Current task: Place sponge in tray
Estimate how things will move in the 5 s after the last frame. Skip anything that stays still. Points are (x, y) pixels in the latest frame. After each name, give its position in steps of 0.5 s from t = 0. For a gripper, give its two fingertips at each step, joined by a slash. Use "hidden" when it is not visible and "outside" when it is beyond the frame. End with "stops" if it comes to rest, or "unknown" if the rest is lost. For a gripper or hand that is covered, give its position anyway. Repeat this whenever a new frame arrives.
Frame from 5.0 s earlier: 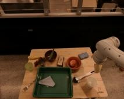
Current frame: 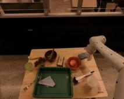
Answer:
blue sponge: (84, 56) (83, 56) (83, 56) (83, 56) (82, 56) (82, 56) (82, 56) (82, 56) stops
robot's right gripper: (88, 59)/(84, 49) (87, 60)/(84, 50) (87, 60)/(84, 50) (87, 60)/(83, 51) (87, 61)/(84, 51) (87, 61)/(84, 51) (87, 61)/(84, 51) (86, 61)/(84, 52) (85, 59)/(84, 55) (84, 56)/(84, 56) (83, 56)/(83, 55)

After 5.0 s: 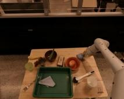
blue sponge: (81, 56) (80, 56) (79, 56) (78, 56) (77, 57) (76, 57) (75, 57) (74, 57) (73, 57) (72, 57) (71, 57)
red bowl: (73, 64) (72, 64) (72, 64) (71, 64) (71, 63) (71, 63) (70, 63) (70, 63) (69, 63) stops
orange-red fruit: (72, 64) (72, 64) (71, 64) (71, 64) (71, 64) (70, 64) (70, 64) (70, 65) (69, 65) stops
robot's right gripper: (83, 56)/(83, 55) (81, 55)/(81, 55) (80, 56)/(79, 55) (78, 56)/(77, 56) (75, 57)/(75, 56) (73, 57)/(73, 56) (79, 55)/(79, 54) (77, 56)/(77, 55) (76, 57)/(75, 55) (75, 57)/(73, 55) (75, 57)/(72, 54)

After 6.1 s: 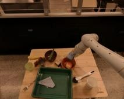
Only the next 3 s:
blue sponge: (71, 56) (70, 56) (70, 56) (69, 56) (69, 56) (68, 56) (67, 57)
robot's right gripper: (75, 56)/(72, 53) (75, 57)/(71, 52) (75, 56)/(70, 53) (74, 57)/(70, 53) (74, 57)/(69, 53) (73, 57)/(69, 54) (70, 56)/(69, 56)

